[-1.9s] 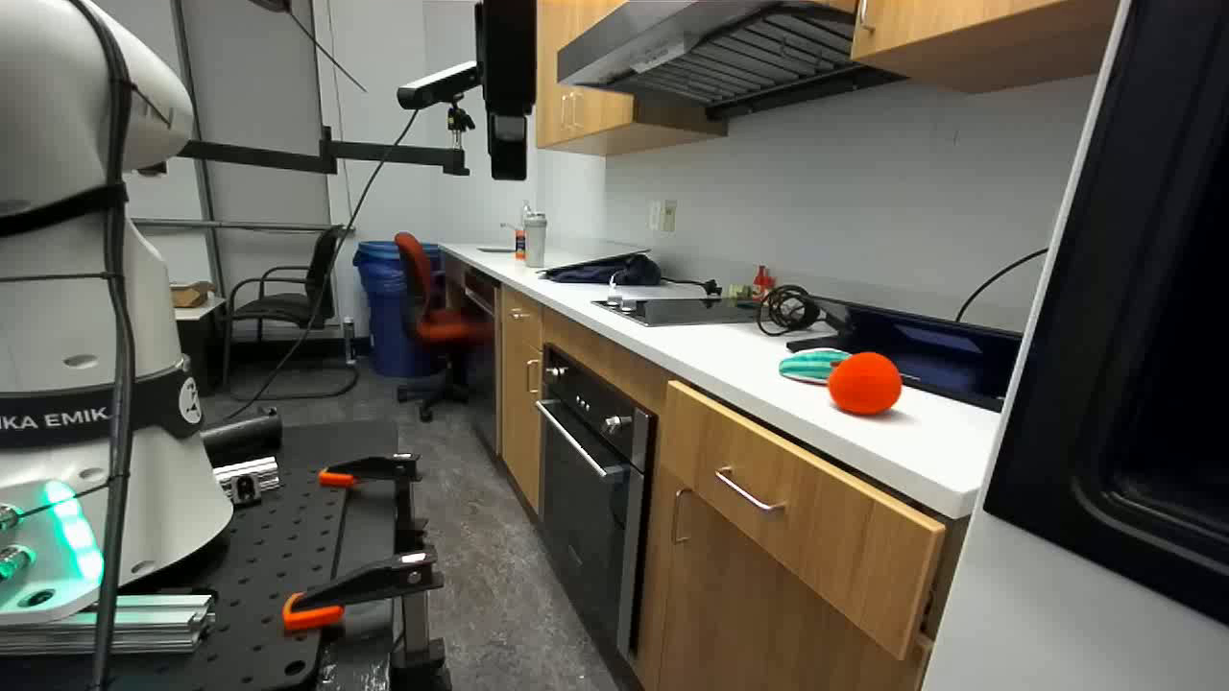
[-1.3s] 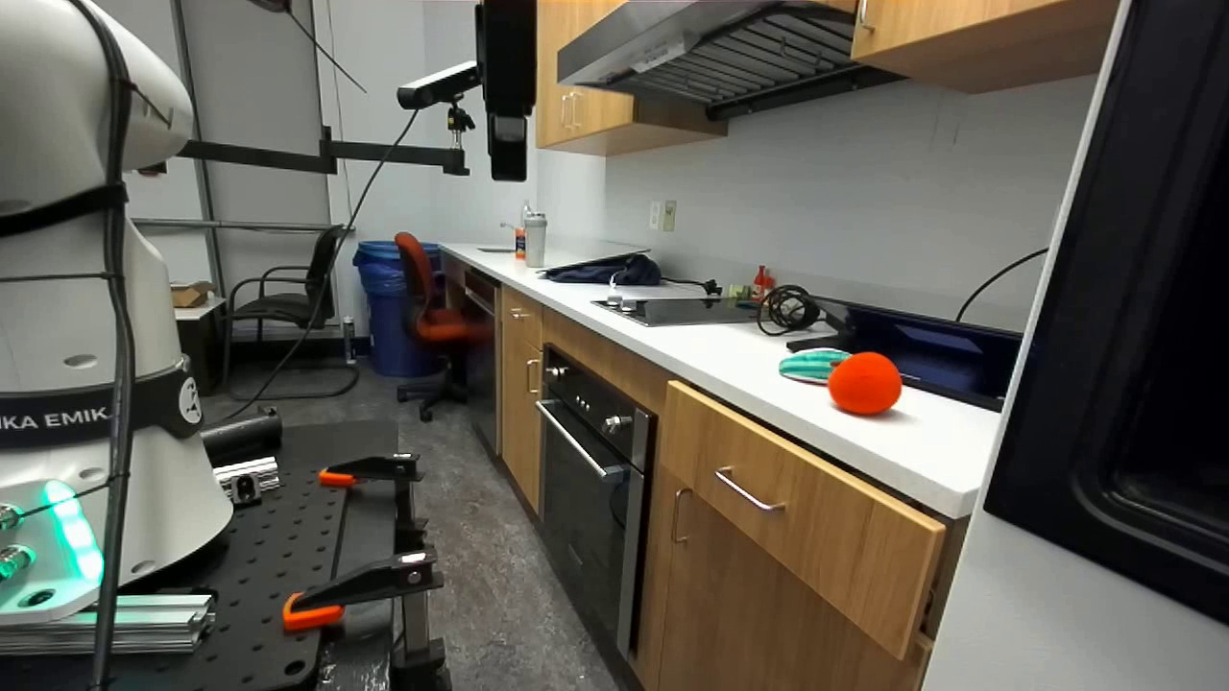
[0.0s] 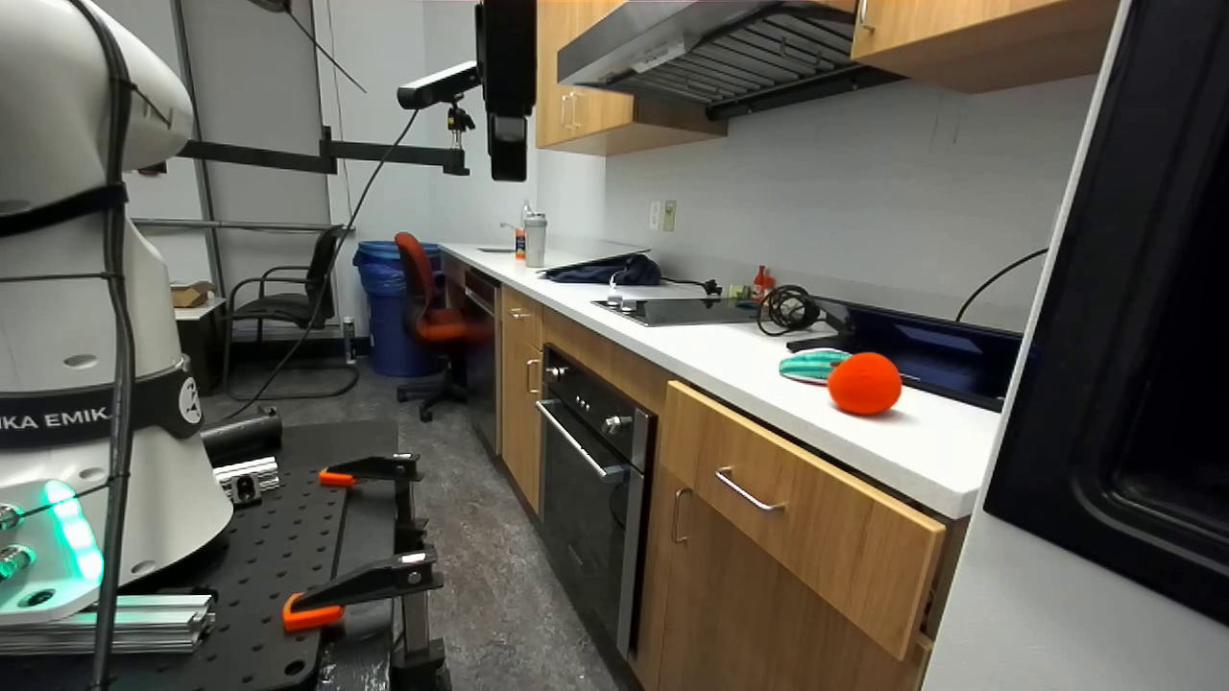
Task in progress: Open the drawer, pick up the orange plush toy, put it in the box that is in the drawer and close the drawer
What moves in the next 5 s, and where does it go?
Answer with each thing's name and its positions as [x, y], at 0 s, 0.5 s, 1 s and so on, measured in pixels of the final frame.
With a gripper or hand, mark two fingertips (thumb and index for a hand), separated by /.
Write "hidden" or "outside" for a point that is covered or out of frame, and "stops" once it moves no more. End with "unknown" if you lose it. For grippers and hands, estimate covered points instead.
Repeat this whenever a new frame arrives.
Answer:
gripper: [509, 179]/[503, 159] [509, 179]/[503, 159] [509, 179]/[503, 159] [509, 179]/[503, 159] [509, 179]/[503, 159] [509, 179]/[503, 159] [509, 179]/[503, 159] [507, 195]/[502, 172] [510, 235]/[492, 208] [537, 255]/[496, 230] [536, 257]/[496, 232]

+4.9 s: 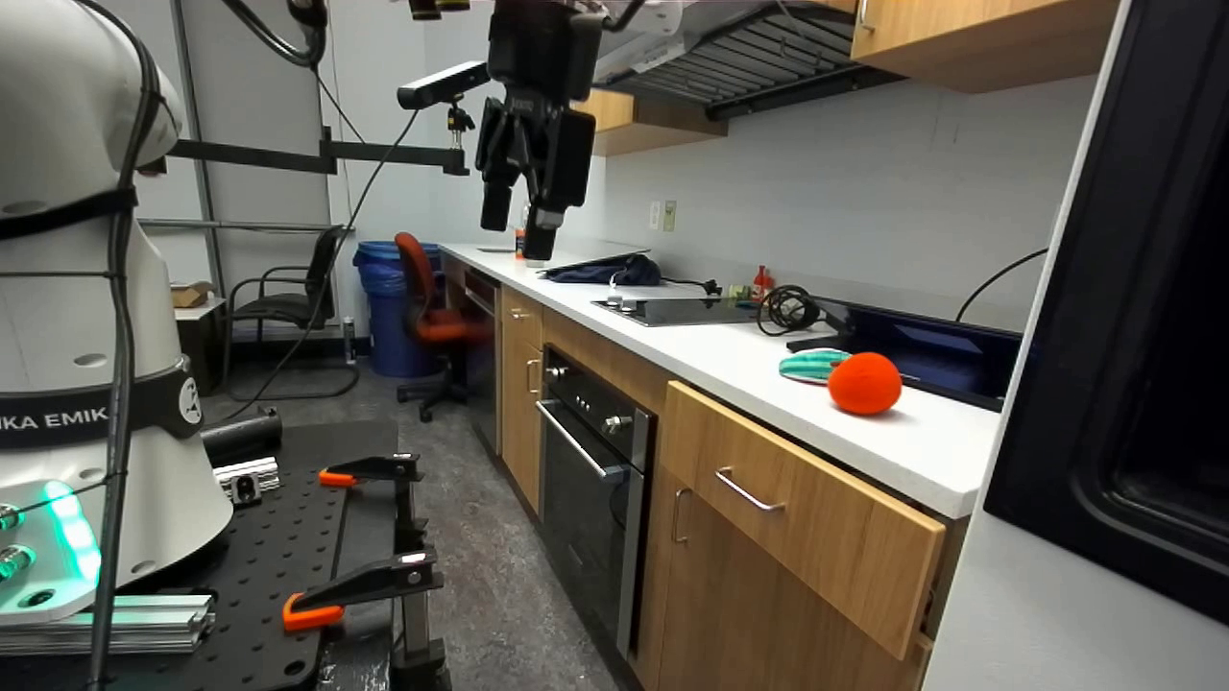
human hand holding a controller: outside outside outside outside outside outside [160, 236]/[184, 245] [167, 246]/[192, 254] [173, 257]/[201, 262] [180, 269]/[209, 273] [184, 280]/[212, 284]
gripper: [536, 257]/[496, 232] [539, 259]/[498, 234] [576, 285]/[523, 259] [630, 302]/[571, 280] [658, 332]/[603, 304] [653, 365]/[619, 345] [657, 386]/[653, 384] [683, 408]/[683, 408] [689, 432]/[689, 432] [697, 436]/[697, 436] [728, 437]/[727, 437]

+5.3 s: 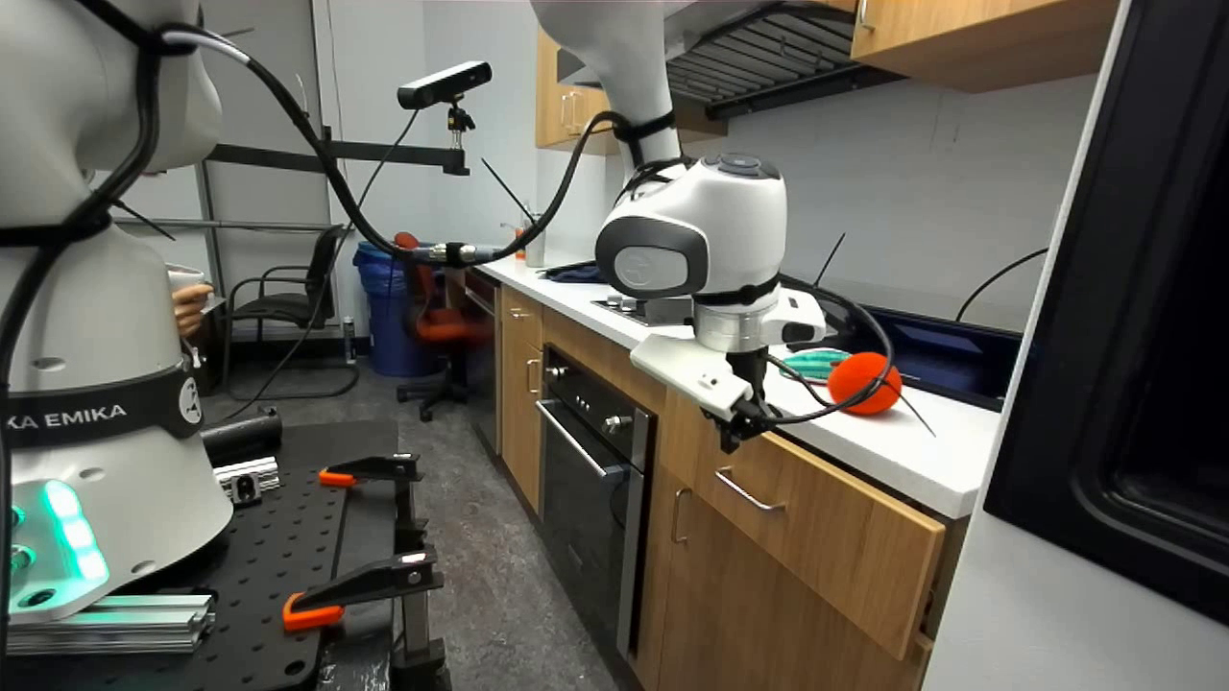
wooden drawer with metal handle: [799, 507] [799, 507] [799, 507] [799, 507] [799, 507] [789, 514] [777, 521] stops
human hand holding a controller: [184, 286]/[211, 290] [192, 288]/[224, 291] [202, 291]/[238, 295] [209, 304]/[245, 310] [204, 312]/[241, 318] outside outside outside outside outside [143, 217]/[179, 221]
gripper: [730, 448]/[729, 448] [716, 471]/[716, 470] [730, 471]/[729, 470] [745, 475]/[745, 475] [753, 493]/[752, 492] [752, 497]/[752, 497] [713, 525]/[713, 524] [694, 529]/[693, 528] [679, 495]/[678, 495] [659, 397]/[658, 397] [674, 379]/[673, 379]

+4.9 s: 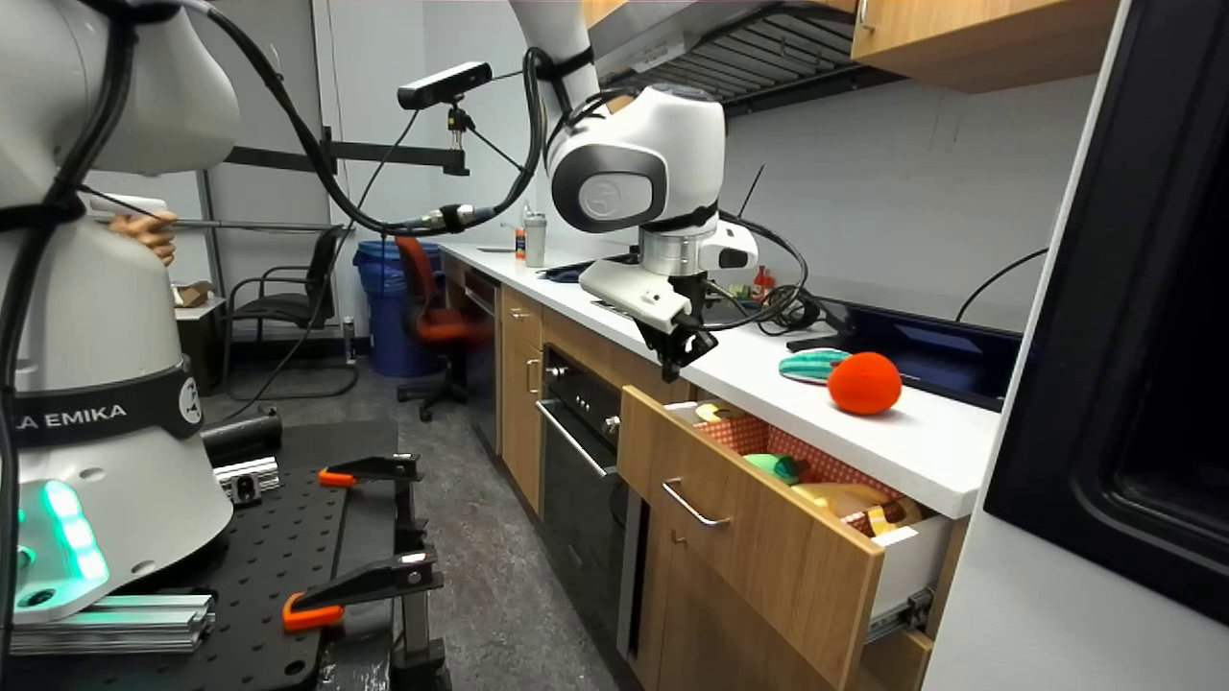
wooden drawer with metal handle: [774, 526] [774, 526] [774, 526] [774, 526] [770, 528] [757, 532] [739, 538] [724, 543] [716, 545] stops
human hand holding a controller: [138, 213]/[175, 217] [171, 244]/[209, 248] [200, 273]/[238, 276] [187, 281]/[219, 287] outside outside outside outside outside outside [165, 211]/[204, 217]
gripper: [671, 379]/[671, 378] [695, 393]/[695, 393] [724, 420]/[724, 419] [746, 450]/[745, 450] [755, 469]/[755, 469] [747, 491]/[747, 491] [721, 516]/[721, 516] [693, 527]/[693, 526] [654, 533]/[653, 532] [647, 481]/[646, 480] [661, 406]/[660, 406]

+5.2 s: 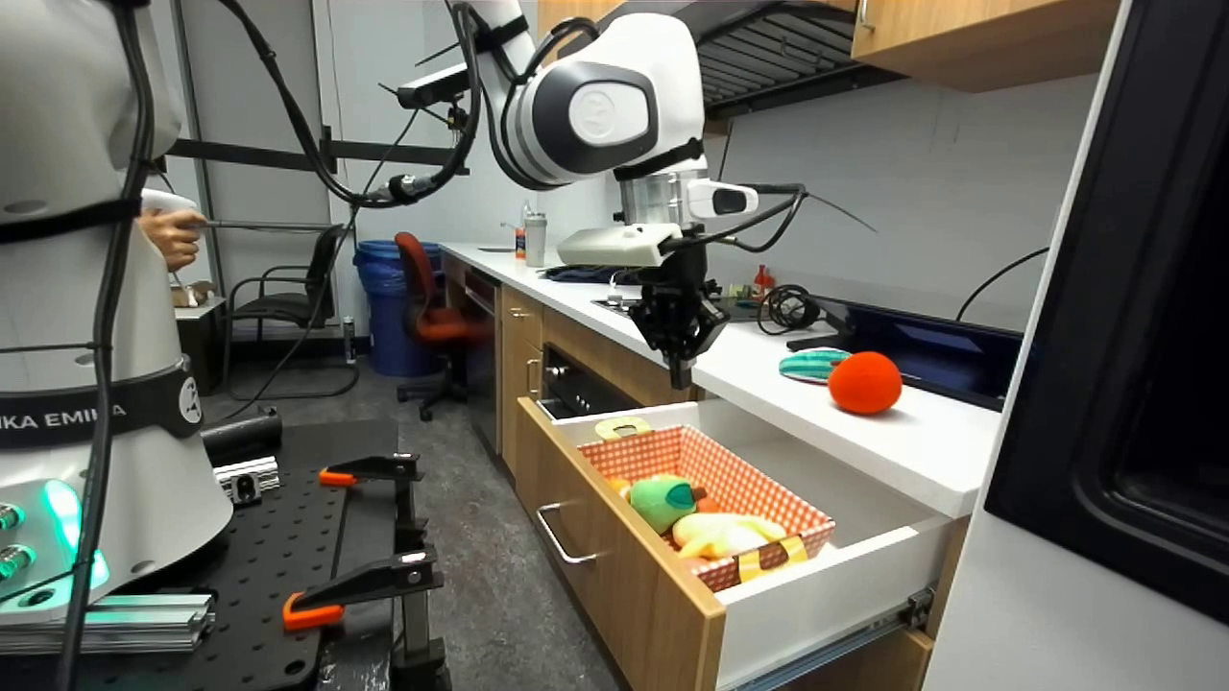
human hand holding a controller: [165, 211]/[204, 217] [223, 220]/[261, 226] [238, 214]/[277, 220] [242, 206]/[282, 208] [230, 199]/[274, 202] [239, 202]/[282, 206] [250, 208]/[293, 212] [255, 221]/[298, 226] [257, 250]/[300, 254] [259, 268]/[304, 274] [248, 255]/[292, 261]
gripper: [683, 387]/[682, 386] [740, 369]/[740, 369] [775, 364]/[774, 363] [805, 363]/[783, 361] [831, 357]/[775, 353] [846, 352]/[782, 351] [855, 350]/[789, 352] [864, 346]/[797, 352] [874, 342]/[806, 351] [895, 368]/[824, 370] [941, 389]/[863, 386]

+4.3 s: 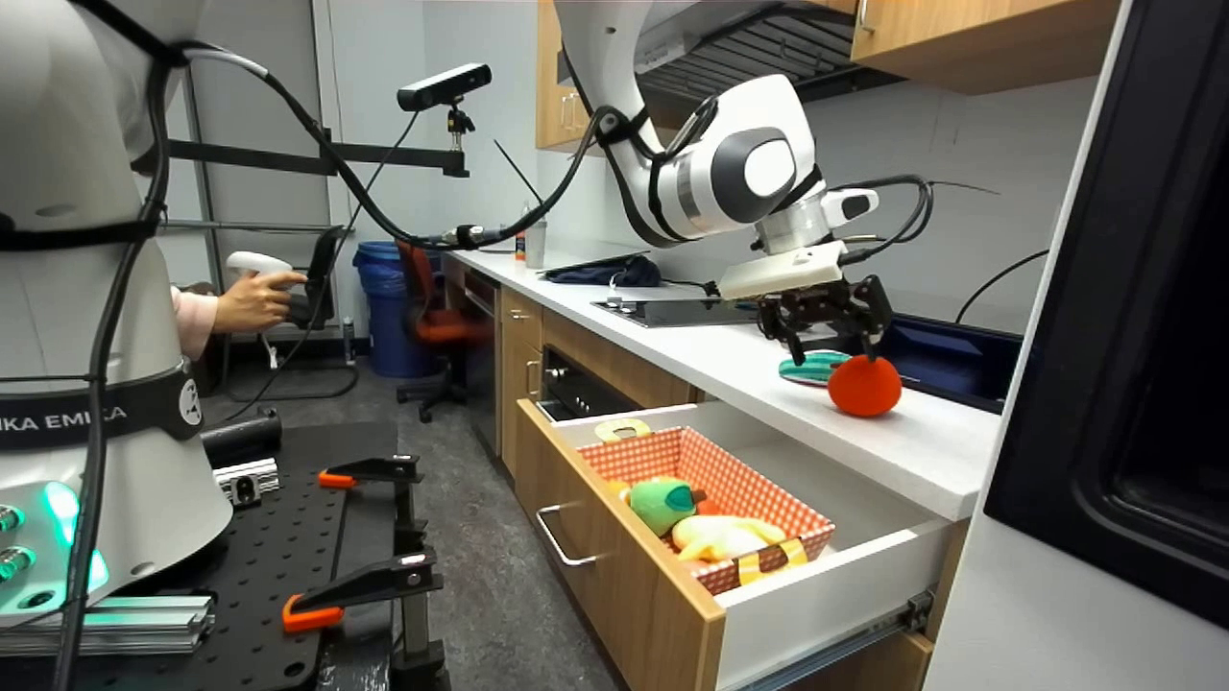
orange plush ball: [864, 386] [871, 386] [877, 386] [878, 384] [877, 382] [876, 381] [878, 383] [879, 382] [878, 386] [868, 396] [795, 417]
human hand holding a controller: [263, 273]/[307, 278] [252, 260]/[296, 266] [241, 247]/[285, 253] [243, 246]/[287, 250] [254, 244]/[298, 246] [262, 244]/[303, 245] [267, 252]/[305, 254] [264, 258]/[301, 263] [217, 258]/[252, 265] [148, 242]/[171, 253] outside
gripper: [871, 355]/[804, 360] [937, 388]/[863, 386] [911, 388]/[838, 384] [879, 386]/[810, 380] [879, 386]/[810, 380] [892, 363]/[824, 356] [918, 360]/[847, 353] [899, 377]/[842, 369] [886, 382]/[865, 379] [871, 394]/[859, 392] [796, 408]/[784, 406]

